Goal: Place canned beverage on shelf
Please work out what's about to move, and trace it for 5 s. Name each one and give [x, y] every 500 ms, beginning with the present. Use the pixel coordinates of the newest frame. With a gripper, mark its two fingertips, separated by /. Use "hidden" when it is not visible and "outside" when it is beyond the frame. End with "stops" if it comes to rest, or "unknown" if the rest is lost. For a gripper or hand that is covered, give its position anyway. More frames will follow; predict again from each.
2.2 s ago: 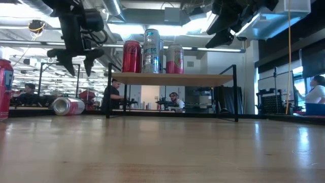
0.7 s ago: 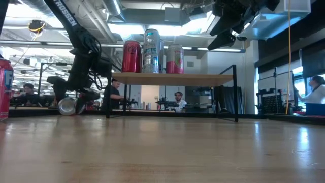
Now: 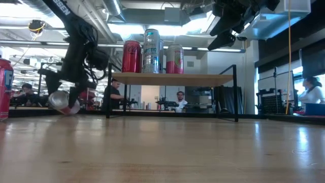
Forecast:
pink and white Spindrift can: [64, 103] [56, 90] [55, 78] [70, 48] [102, 7] [124, 1] [136, 1] [137, 1] [146, 23] [155, 46] [148, 69]
robot's left gripper: [52, 101]/[67, 105] [45, 89]/[61, 92] [39, 76]/[56, 76] [55, 52]/[68, 41] [92, 16]/outside [119, 6]/outside [132, 7]/outside [133, 8]/outside outside [105, 2]/outside [104, 4]/outside
robot's right gripper: [210, 36]/[208, 49] [210, 36]/[208, 49] [210, 36]/[208, 49] [208, 34]/[207, 48] [174, 1]/[176, 27] outside/[153, 2] outside/[146, 6] outside outside [141, 12]/[149, 26] [117, 58]/[130, 65]

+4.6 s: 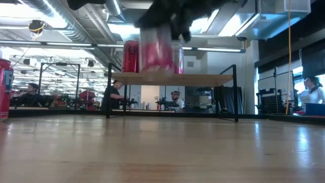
pink and white Spindrift can: [156, 50] [146, 74] [137, 92] [138, 92] [138, 92] [140, 91] [141, 91] [149, 91] [149, 90] [150, 90] [152, 90]
robot's left gripper: [105, 3]/outside [104, 3]/outside [104, 4]/outside [102, 59]/[109, 45] [116, 95]/[125, 94] [110, 94]/[111, 86] [121, 86]/[132, 85] [122, 84]/[128, 76] [116, 87]/[124, 84] [139, 78]/[145, 68] [127, 83]/[130, 70]
robot's right gripper: [137, 28]/[146, 39] [117, 64]/[129, 70] [112, 56]/[130, 67] [172, 11]/[172, 36] [149, 65]/[149, 84] [171, 82]/[170, 93] [146, 58]/[147, 78] [172, 82]/[171, 94] [180, 61]/[177, 84] [161, 67]/[164, 87] [174, 92]/[175, 103]

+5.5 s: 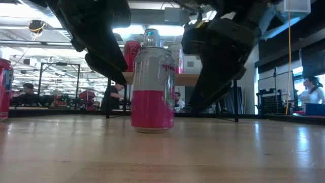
pink and white Spindrift can: [153, 90] [152, 90] [152, 90] [152, 90] [153, 91] [156, 84] [165, 67] [174, 49] [174, 54] stops
robot's left gripper: [124, 85]/[125, 71] [122, 84]/[122, 71] [118, 86]/[115, 67] [127, 96]/[123, 86] [137, 95]/[133, 85] [125, 81]/[116, 68] [121, 43]/[117, 23] [122, 47]/[119, 30] [122, 47]/[120, 30] [122, 48]/[119, 31] [118, 36]/[111, 11]
robot's right gripper: [191, 107]/[193, 115] [169, 59]/[183, 69] [166, 58]/[179, 75] [160, 63]/[174, 75] [136, 87]/[155, 94] [138, 83]/[151, 87] [158, 26]/[169, 32] [166, 39]/[177, 43] [166, 53]/[177, 56] [162, 55]/[179, 59] [174, 28]/[186, 36]

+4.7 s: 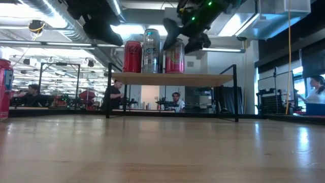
red Fanta can: [2, 89] [2, 89] [2, 89] [2, 89] [2, 89] [3, 89] [37, 65] [106, 63] [123, 71] [125, 80] [126, 85]
robot's left gripper: [122, 46]/[119, 27] [108, 34]/[100, 4] [52, 28]/[46, 14] [10, 44]/[21, 35] outside outside [36, 59]/[19, 48] [110, 55]/[90, 43] [124, 72]/[94, 62] [129, 45]/[89, 28] outside
robot's right gripper: [164, 50]/[180, 55] [176, 4]/[186, 19] [181, 1]/[190, 18] [179, 11]/[189, 26] [179, 11]/[189, 26] [178, 12]/[188, 26] [201, 17]/[200, 34] [274, 52]/[252, 63] [305, 47]/[268, 62] [311, 41]/[267, 59] [243, 35]/[227, 60]

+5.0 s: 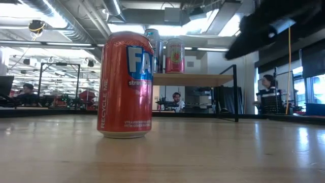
red Fanta can: [126, 85] [126, 85] [126, 85] [135, 85] [153, 76] [183, 54] [206, 39] [202, 49] [198, 60] stops
robot's left gripper: outside [49, 32]/outside [95, 86]/[57, 75] [115, 76]/[78, 54] [66, 23]/outside [64, 2]/outside [79, 12]/outside [90, 18]/outside [96, 19]/outside [97, 18]/outside [104, 5]/outside
robot's right gripper: [243, 35]/[227, 60] [164, 41]/[177, 65] [131, 69]/[153, 85] [102, 75]/[128, 87] [116, 31]/[136, 48] [173, 6]/[185, 16] [192, 37]/[203, 40] [190, 53]/[200, 56] [185, 61]/[196, 63] [184, 50]/[196, 53] outside/[180, 11]

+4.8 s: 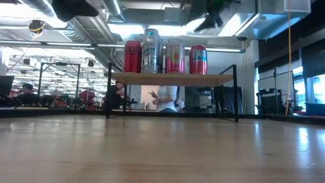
robot's left gripper: [97, 15]/outside outside outside outside outside outside outside outside outside outside outside
robot's right gripper: [184, 26]/[194, 32] outside outside/[166, 0] outside/[164, 6] outside/[164, 9] outside/[164, 9] outside/[164, 9] outside/[164, 9] outside/[165, 11] stops

